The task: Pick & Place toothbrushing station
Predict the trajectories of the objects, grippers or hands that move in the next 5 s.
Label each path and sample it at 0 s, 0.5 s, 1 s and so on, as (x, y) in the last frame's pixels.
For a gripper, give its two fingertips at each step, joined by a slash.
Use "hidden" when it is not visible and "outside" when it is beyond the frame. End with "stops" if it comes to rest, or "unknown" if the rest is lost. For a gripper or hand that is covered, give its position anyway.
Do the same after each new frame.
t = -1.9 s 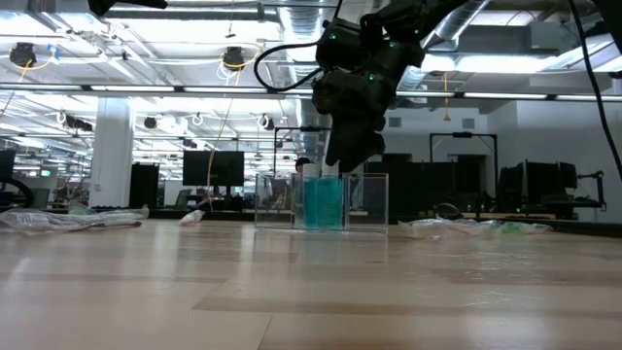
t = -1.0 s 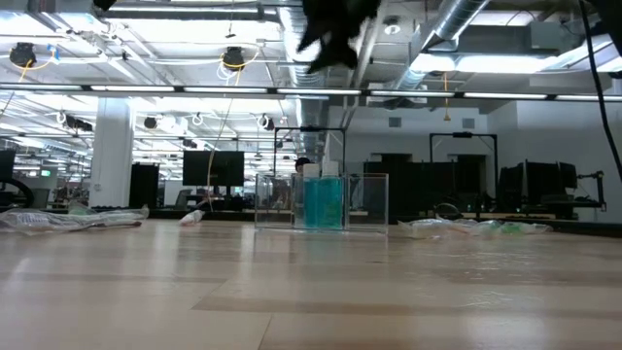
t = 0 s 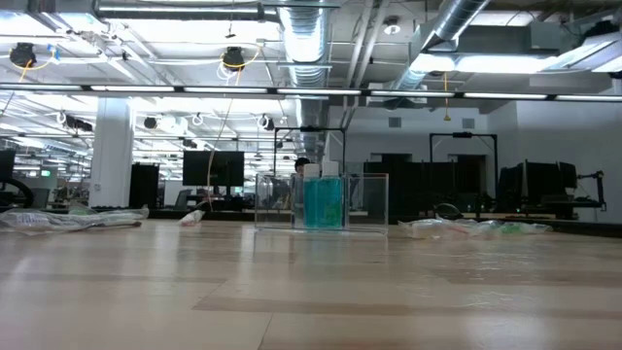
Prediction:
robot's right gripper: outside outside outside (366, 27)/(372, 39) (431, 108)/(432, 125) (431, 122)/(433, 140) (424, 119)/(424, 135) (430, 139)/(427, 152) (426, 184)/(420, 198) (431, 196)/(422, 210) (437, 213)/(430, 225)

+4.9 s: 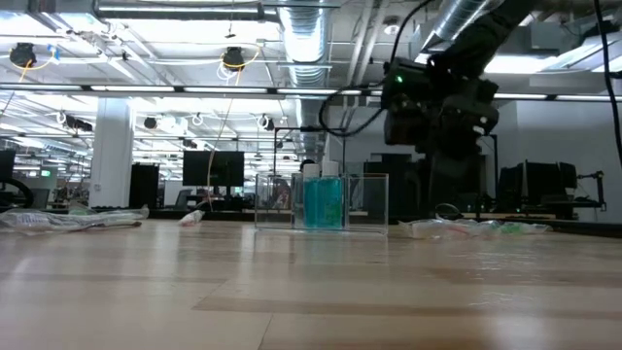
wrapped orange toothbrush: (447, 229) (448, 229) (443, 222) (425, 182) (402, 122) (379, 77) (354, 91) (354, 120) (355, 151) (347, 167) (345, 166)
robot's right gripper: (431, 204)/(422, 216) (437, 225)/(431, 233) (422, 226)/(422, 226) (417, 161)/(417, 161) (396, 67)/(396, 67) (374, 36)/(374, 36) (345, 45)/(345, 45) (339, 74)/(339, 74) (361, 123)/(361, 123) (367, 122)/(368, 128) (383, 87)/(388, 105)

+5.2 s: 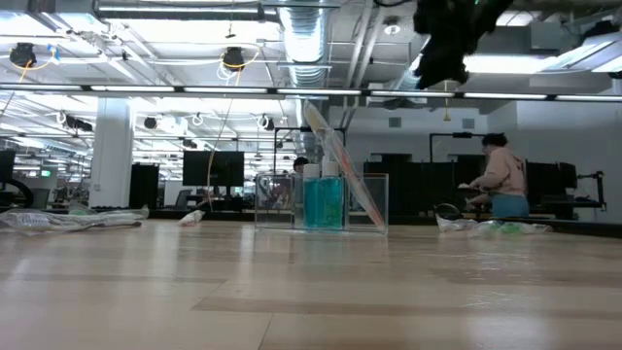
wrapped green toothbrush: (508, 228) (508, 228) (507, 228) (506, 228) (506, 228) (506, 228) (506, 192) (484, 127) (393, 47) (349, 65) (344, 92)
robot's right gripper: (415, 79)/(417, 90) (516, 128)/(505, 136) (518, 203)/(503, 206) (490, 216)/(476, 218) (485, 201)/(471, 207) (506, 238)/(492, 243) (450, 224)/(450, 225) (412, 115)/(412, 115) (384, 21)/(384, 21) (327, 60)/(327, 60) (345, 60)/(345, 60)

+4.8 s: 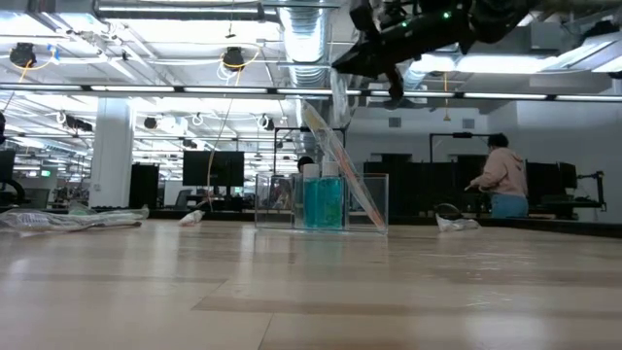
wrapped green toothbrush: (340, 86) (351, 101) (361, 117) (367, 140) (362, 168) (358, 173) stops
robot's left gripper: outside outside outside outside outside outside outside outside (236, 23)/(242, 9) (250, 38)/(256, 25) (251, 36)/(257, 22)
robot's right gripper: (334, 69)/(334, 69) (351, 71)/(351, 71) (369, 92)/(369, 92) (359, 102)/(359, 102) (348, 135)/(348, 135) (346, 136)/(348, 139) (343, 120)/(350, 137) (368, 83)/(376, 99) (400, 34)/(405, 41) (426, 113)/(420, 117) (427, 157)/(422, 163)

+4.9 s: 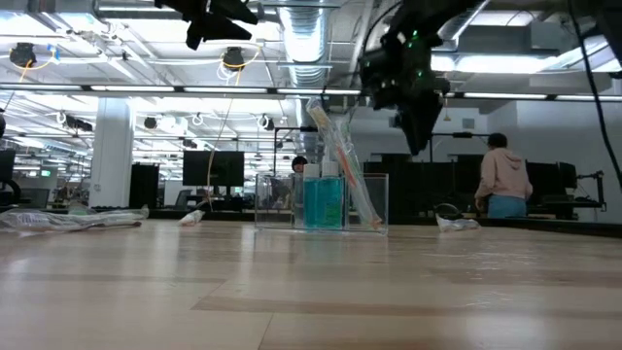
wrapped purple toothbrush: (458, 224) (458, 224) (458, 224) (458, 224) (458, 224) (458, 224) (459, 224) (454, 223) (434, 207) (406, 137) (388, 66)
robot's left gripper: (251, 36)/(257, 22) (252, 35)/(258, 21) (252, 35)/(257, 22) (252, 35)/(257, 21) (252, 36)/(257, 22) (251, 38)/(256, 25) (248, 44)/(254, 32) (255, 58)/(261, 47) (265, 47)/(271, 34) (267, 39)/(273, 26) (266, 38)/(273, 25)
robot's right gripper: (422, 149)/(416, 155) (440, 176)/(436, 185) (443, 196)/(439, 204) (432, 190)/(430, 198) (420, 194)/(417, 200) (443, 200)/(440, 208) (459, 216)/(456, 223) (454, 229)/(453, 229) (421, 195)/(421, 195) (381, 100)/(381, 100) (374, 21)/(374, 21)

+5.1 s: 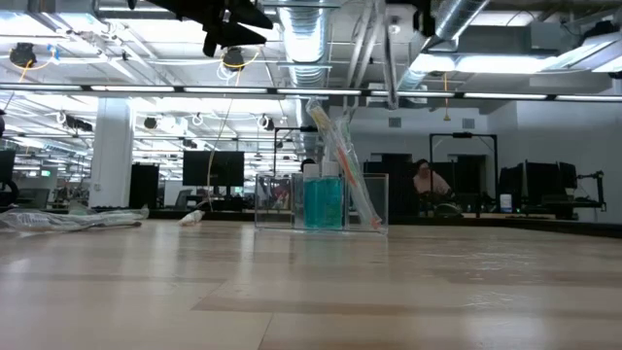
wrapped purple toothbrush: (388, 52) (395, 47) (383, 55) (356, 73) (343, 91) (364, 111) (377, 131) (379, 152) (377, 157) (366, 161) (363, 162)
robot's left gripper: (266, 39)/(272, 26) (266, 39)/(272, 25) (268, 37)/(273, 22) (269, 38)/(272, 22) (268, 40)/(271, 24) (267, 41)/(271, 25) (267, 41)/(271, 25) (267, 41)/(271, 25) (267, 41)/(271, 25) (268, 41)/(271, 25) outside
robot's right gripper: (378, 5)/(378, 5) outside outside (344, 34)/(344, 34) (339, 45)/(339, 45) (362, 54)/(362, 54) (377, 67)/(377, 67) (383, 95)/(383, 95) (385, 105)/(385, 106) (380, 77)/(387, 108) outside/(398, 22)

